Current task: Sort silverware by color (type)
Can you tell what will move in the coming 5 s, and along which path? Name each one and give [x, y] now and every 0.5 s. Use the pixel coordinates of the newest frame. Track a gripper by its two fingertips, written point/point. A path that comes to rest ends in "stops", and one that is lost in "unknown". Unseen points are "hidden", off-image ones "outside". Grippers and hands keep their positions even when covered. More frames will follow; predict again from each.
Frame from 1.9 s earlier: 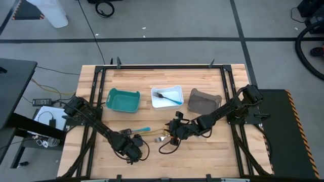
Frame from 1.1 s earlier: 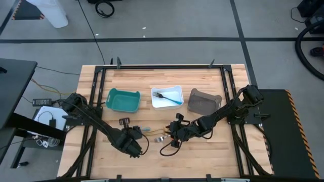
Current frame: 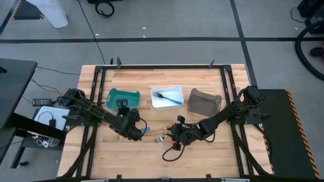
gold fork: [128, 109] [127, 103] [126, 100] [125, 97] [125, 98] [126, 101] stops
robot's left gripper: [126, 107]/[126, 108] [121, 103]/[122, 104] [119, 101]/[119, 102] [119, 100]/[119, 101] [118, 100]/[118, 100] [119, 100]/[119, 101] [118, 100]/[120, 103] [124, 98]/[126, 102] [137, 114]/[138, 119] [138, 124]/[138, 129] [138, 130]/[138, 134]

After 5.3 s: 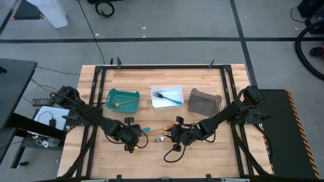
gold fork: [132, 134] [132, 134] [132, 134] [129, 135] [126, 136] [125, 136] [125, 136] [125, 136] [125, 136] [125, 135] [125, 130]
blue-handled fork: [134, 130] [134, 130] [133, 130] [132, 130] [132, 128] [132, 127] [132, 127] [132, 127] [132, 127] [133, 123] [133, 123]
robot's left gripper: [137, 132]/[137, 137] [133, 135]/[134, 139] [127, 134]/[128, 138] [125, 131]/[126, 135] [124, 126]/[126, 130] [122, 130]/[123, 134] [122, 132]/[124, 136] [122, 134]/[123, 137] [122, 135]/[123, 136] [122, 137]/[122, 137] [122, 129]/[122, 130]

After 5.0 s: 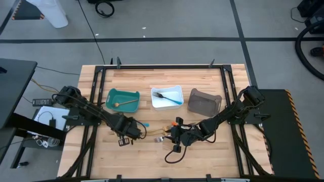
gold fork: [125, 130] [122, 124] [120, 116] [120, 106] [122, 101] [122, 101] [122, 102] [122, 103] hidden hidden [123, 103]
robot's left gripper: [122, 129]/[122, 130] [122, 114]/[122, 114] [119, 103]/[119, 104] [120, 100]/[120, 100] [121, 99]/[121, 100] [119, 102]/[119, 102] [118, 101]/[119, 102] [118, 101]/[119, 102] [122, 96]/[123, 100] [133, 107]/[134, 111] [140, 117]/[141, 121]
robot's right gripper: [165, 137]/[165, 132] [165, 137]/[165, 132] [166, 138]/[166, 133] [170, 127]/[170, 122] [170, 119]/[170, 115] [169, 116]/[169, 113] [168, 121]/[168, 117] [168, 125]/[168, 121] [168, 128]/[168, 124] [168, 131]/[168, 127] [162, 135]/[163, 131]

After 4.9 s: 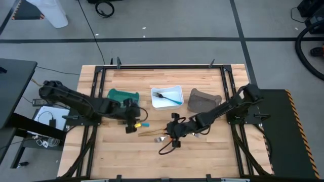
robot's left gripper: [139, 115]/[140, 119] [141, 122]/[142, 127] [143, 126]/[143, 131] [142, 125]/[142, 129] [142, 125]/[142, 129] [142, 125]/[143, 130] [144, 125]/[145, 129] [146, 125]/[147, 130] [146, 128]/[146, 133] [146, 133]/[146, 138] [146, 133]/[146, 138]
robot's right gripper: [164, 134]/[164, 130] [159, 135]/[159, 131] [164, 132]/[165, 127] [171, 128]/[172, 123] [181, 129]/[183, 124] [182, 130]/[184, 126] [183, 130]/[184, 128] [182, 129]/[183, 127] [182, 130]/[183, 128] [180, 128]/[180, 128] [180, 126]/[180, 126]

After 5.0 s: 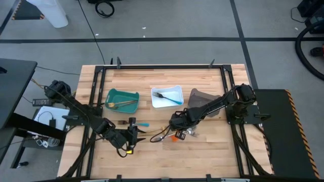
robot's right gripper: [180, 126]/[180, 126] [177, 126]/[178, 123] [176, 125]/[178, 121] [177, 123]/[177, 123] [178, 124]/[178, 124] [184, 130]/[185, 127] [185, 129]/[186, 127] [185, 129]/[185, 129] [185, 127]/[186, 126] [187, 130]/[188, 126] [183, 127]/[184, 125]

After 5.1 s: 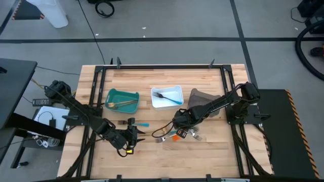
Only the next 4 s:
robot's right gripper: [182, 127]/[184, 124] [185, 129]/[187, 127] [189, 128]/[189, 128] [186, 127]/[187, 127] [186, 126]/[186, 126] [192, 132]/[193, 129] [202, 141]/[203, 137] [201, 141]/[199, 134] [204, 141]/[202, 135]

